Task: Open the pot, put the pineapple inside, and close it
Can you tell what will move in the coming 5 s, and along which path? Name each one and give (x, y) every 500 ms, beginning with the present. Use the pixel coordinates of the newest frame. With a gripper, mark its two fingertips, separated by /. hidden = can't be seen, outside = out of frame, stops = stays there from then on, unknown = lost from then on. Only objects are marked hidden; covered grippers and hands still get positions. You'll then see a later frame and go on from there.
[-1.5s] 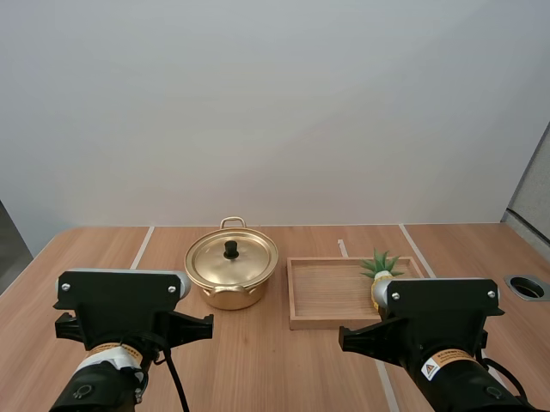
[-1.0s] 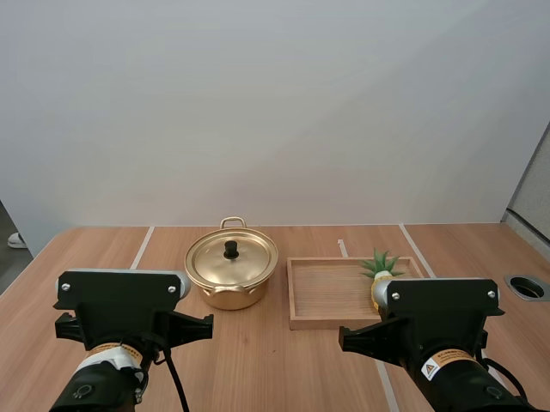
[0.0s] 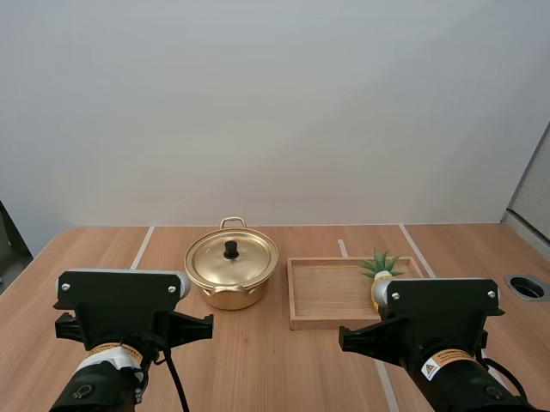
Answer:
robot's left gripper: (159, 292)/(159, 292) (159, 292)/(159, 292) (159, 292)/(159, 292) (159, 292)/(159, 292) (159, 292)/(159, 292) (159, 285)/(159, 285) (145, 219)/(145, 219) (123, 153)/(123, 153) (91, 69)/(91, 69) (123, 63)/(123, 63) (169, 105)/(169, 105)
robot's right gripper: (386, 309)/(386, 309) (386, 309)/(386, 309) (386, 309)/(386, 309) (386, 309)/(386, 309) (386, 309)/(386, 309) (386, 308)/(386, 308) (412, 221)/(412, 221) (440, 155)/(440, 155) (432, 109)/(432, 109) (442, 95)/(442, 95) (442, 123)/(442, 123)

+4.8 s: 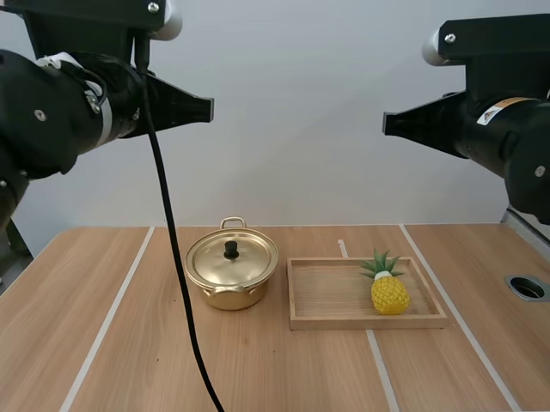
robot's left gripper: (153, 94)/(153, 94) (192, 115)/(192, 115) (211, 126)/(211, 126) (220, 154)/(220, 154) (201, 155)/(243, 163) (203, 183)/(242, 195) (214, 218)/(249, 228) (219, 234)/(252, 243) (221, 245)/(254, 252) (219, 240)/(251, 248) (218, 245)/(250, 253)
robot's right gripper: (443, 113)/(443, 113) (438, 131)/(438, 131) (439, 133)/(439, 133) (434, 156)/(434, 156) (436, 162)/(436, 162) (435, 165)/(435, 165) (435, 169)/(435, 169) (434, 174)/(434, 174) (434, 174)/(434, 174) (433, 181)/(433, 181) (433, 183)/(433, 183)

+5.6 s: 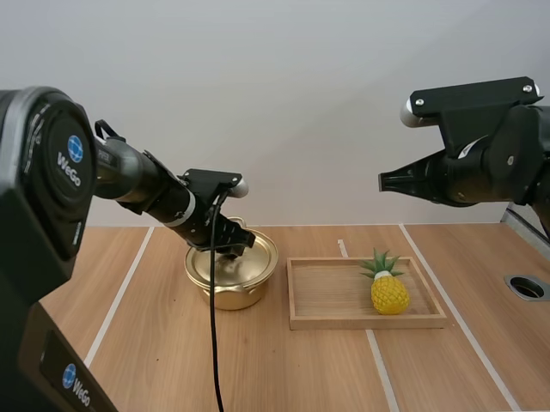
gold pot lid with black knob: (232, 257) (234, 247) (223, 165) (186, 69) (166, 11) (162, 2) stops
robot's left gripper: (226, 248)/(245, 253) (230, 237)/(242, 239) (218, 154)/(232, 157) (175, 57)/(195, 61) outside stops
robot's right gripper: (433, 183)/(433, 183) (433, 183)/(433, 183) (433, 183)/(433, 183) (433, 176)/(433, 176) (414, 167)/(414, 167) (401, 188)/(401, 188) (396, 216)/(396, 216) (379, 226)/(426, 217) (373, 253)/(415, 246) (370, 274)/(409, 268) (367, 289)/(405, 284)

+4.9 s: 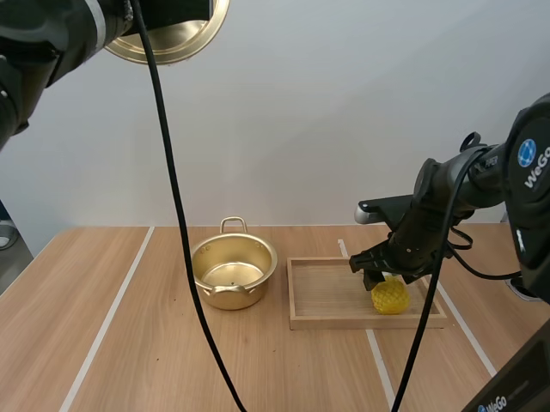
yellow toy pineapple: (387, 286) (387, 286) (384, 286) (380, 255) (380, 192) (385, 128) (381, 115) (308, 135) (246, 160) (231, 206) (232, 235)
robot's right gripper: (368, 286)/(406, 281) (367, 293)/(404, 288) (369, 293)/(402, 289) (361, 269)/(394, 269) (365, 199)/(401, 197) (367, 137)/(406, 132) (363, 126)/(403, 120) (282, 135)/(319, 122) (224, 177)/(257, 161) (218, 221)/(247, 205) (221, 250)/(248, 235)

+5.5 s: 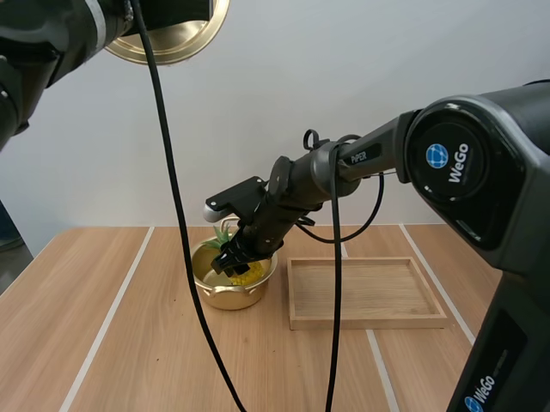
gold pot lid with black knob: (162, 2) (162, 2) (162, 2) (162, 2) (162, 2) (162, 2) (162, 2) (162, 2) (162, 2) (183, 38) (221, 120)
robot's left gripper: outside outside outside outside outside outside outside outside outside (167, 9)/(190, 12) (211, 101)/(229, 106)
robot's right gripper: (228, 272)/(254, 256) (231, 283)/(255, 267) (230, 285)/(255, 269) (228, 286)/(255, 268) (222, 267)/(251, 249) (217, 201)/(252, 183) (308, 126)/(350, 116) (378, 71)/(406, 63) (416, 78)/(416, 78) (447, 55)/(447, 55) (441, 80)/(441, 80)

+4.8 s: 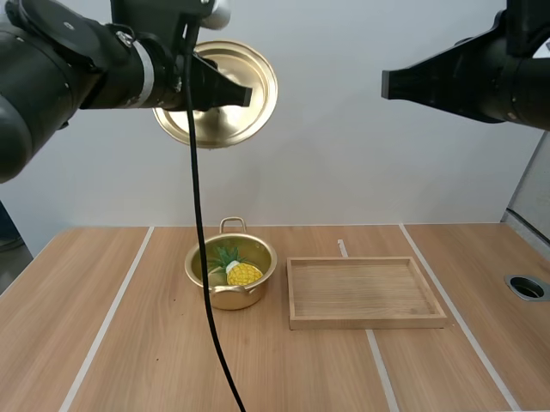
gold pot lid with black knob: (215, 94) (230, 160) (229, 205) (228, 238) (228, 250) (229, 257) stops
robot's left gripper: (205, 82)/(223, 86) (224, 148)/(239, 151) (226, 201)/(239, 205) (224, 229)/(237, 232) (225, 238)/(237, 241) (225, 248)/(237, 252) (229, 250)/(240, 253) (228, 250)/(239, 254) (222, 249)/(242, 255) (217, 196)/(251, 203) (173, 82)/(224, 97)
robot's right gripper: (444, 73)/(444, 73) (438, 81)/(438, 81) (437, 80)/(437, 80) (437, 80)/(437, 80) (437, 80)/(437, 80) (438, 80)/(438, 80) (438, 80)/(438, 80) (438, 80)/(438, 80) (438, 80)/(438, 80) (434, 74)/(434, 74) (442, 62)/(442, 62)

